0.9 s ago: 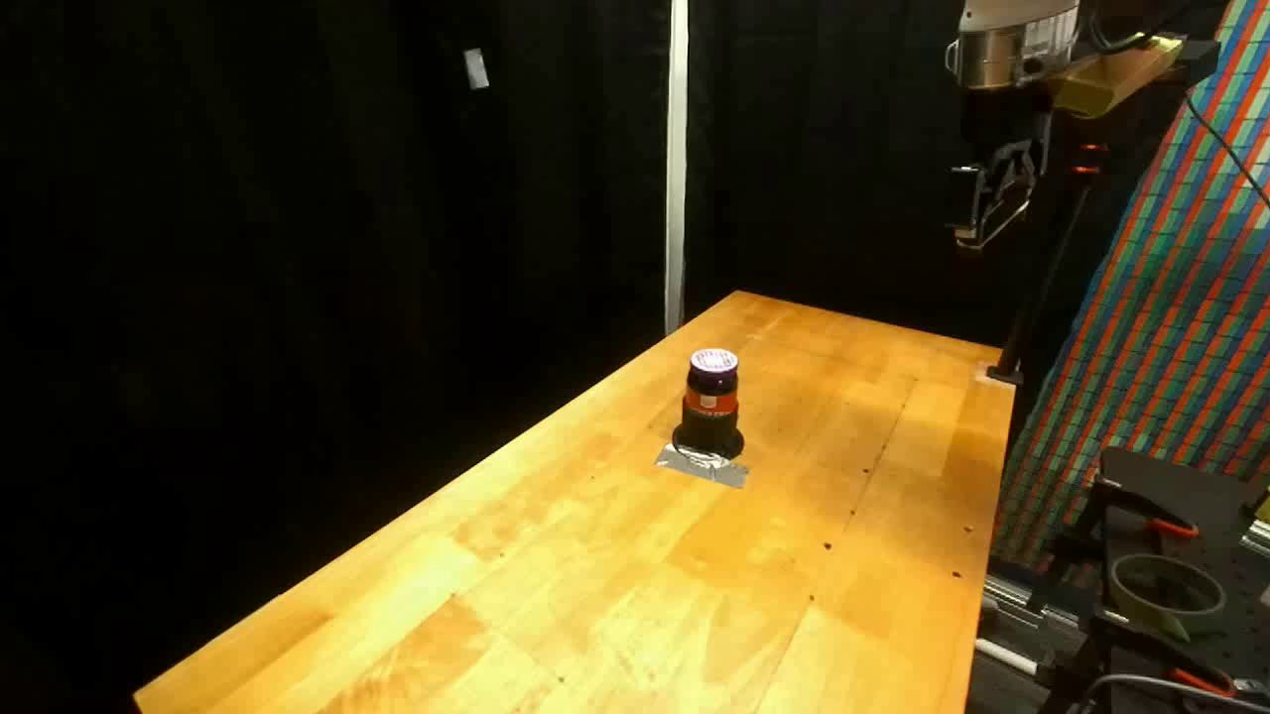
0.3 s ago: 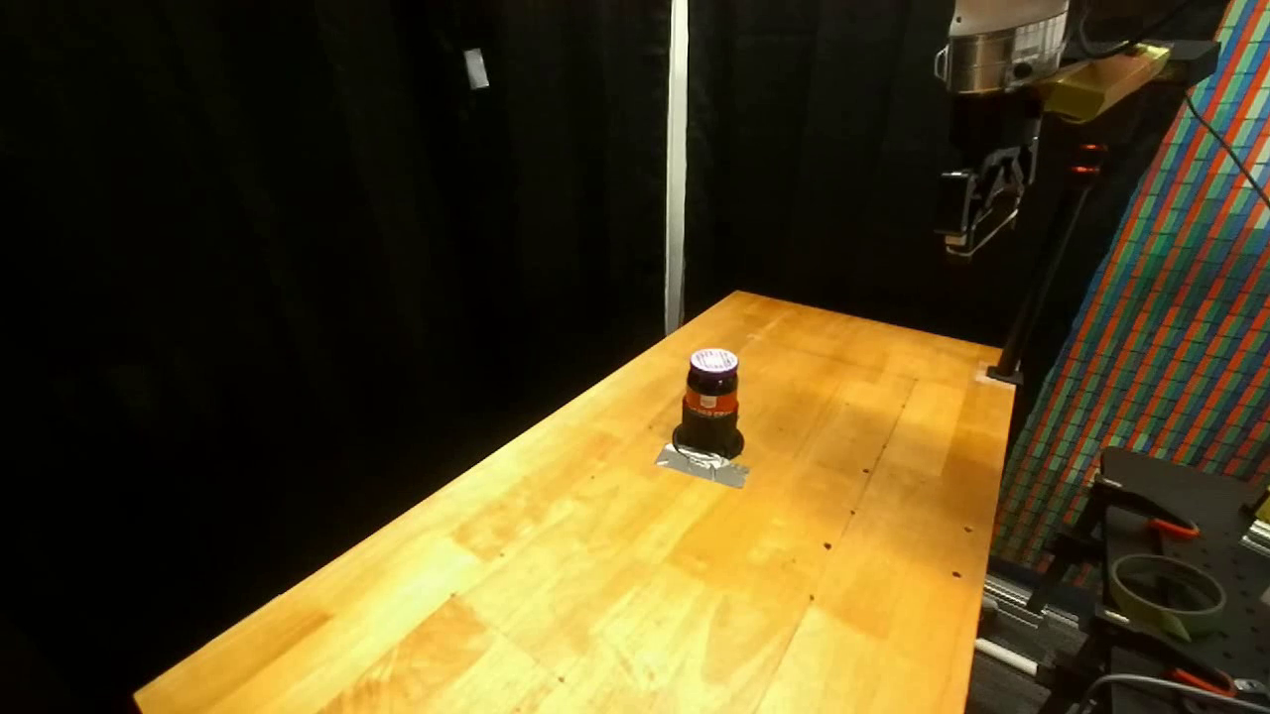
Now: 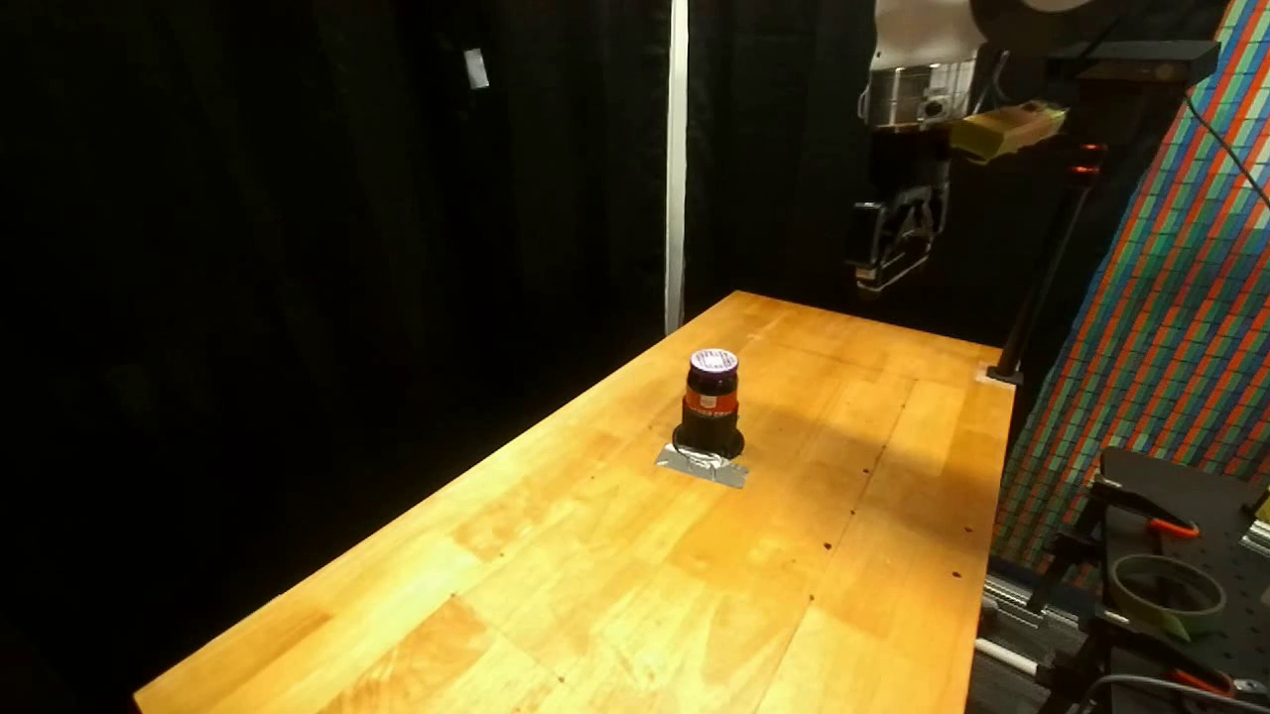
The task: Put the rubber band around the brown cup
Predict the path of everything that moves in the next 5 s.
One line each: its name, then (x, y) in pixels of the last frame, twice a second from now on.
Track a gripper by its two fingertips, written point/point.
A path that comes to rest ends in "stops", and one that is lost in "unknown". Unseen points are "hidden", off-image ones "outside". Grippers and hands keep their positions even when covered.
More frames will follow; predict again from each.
rubber band: (893, 272) (768, 317) (712, 335) (707, 355) (708, 369) (718, 375) (728, 379) (736, 385) (728, 388) (719, 385) (714, 383)
gripper: (910, 274)/(869, 296) (787, 312)/(745, 330) (734, 330)/(691, 346) (719, 351)/(677, 369) (729, 367)/(688, 386) (740, 366)/(699, 382) (760, 373)/(717, 387) (775, 386)/(741, 398) (764, 401)/(753, 404) (746, 392)/(739, 392) (739, 375)/(732, 374)

